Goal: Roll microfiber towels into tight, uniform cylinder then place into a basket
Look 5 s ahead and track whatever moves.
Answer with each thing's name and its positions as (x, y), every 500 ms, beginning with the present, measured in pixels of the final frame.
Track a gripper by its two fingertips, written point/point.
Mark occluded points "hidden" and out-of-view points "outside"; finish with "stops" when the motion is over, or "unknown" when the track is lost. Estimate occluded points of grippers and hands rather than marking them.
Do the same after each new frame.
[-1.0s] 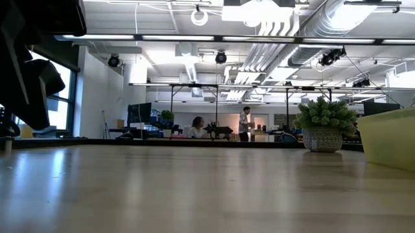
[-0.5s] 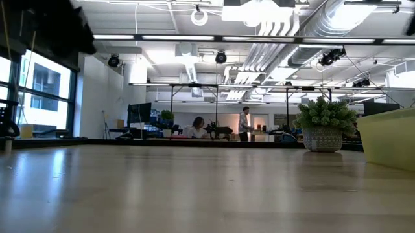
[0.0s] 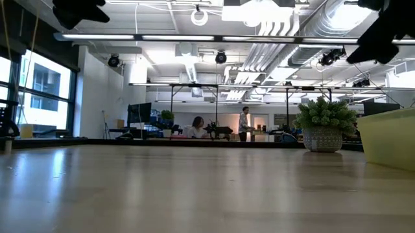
robot's left gripper: (108, 5)/outside (105, 20)/(106, 8) (106, 25)/(108, 13) (107, 30)/(109, 20) (108, 35)/(111, 26) (114, 38)/(113, 25) (133, 57)/(135, 48) (120, 72)/(124, 65) (114, 57)/(119, 47) (108, 41)/(111, 29) (105, 46)/(108, 35)
robot's right gripper: (359, 44)/(350, 60) (341, 61)/(334, 75) (336, 64)/(329, 78) (329, 33)/(320, 49) (326, 37)/(319, 50) (323, 57)/(319, 69) stops

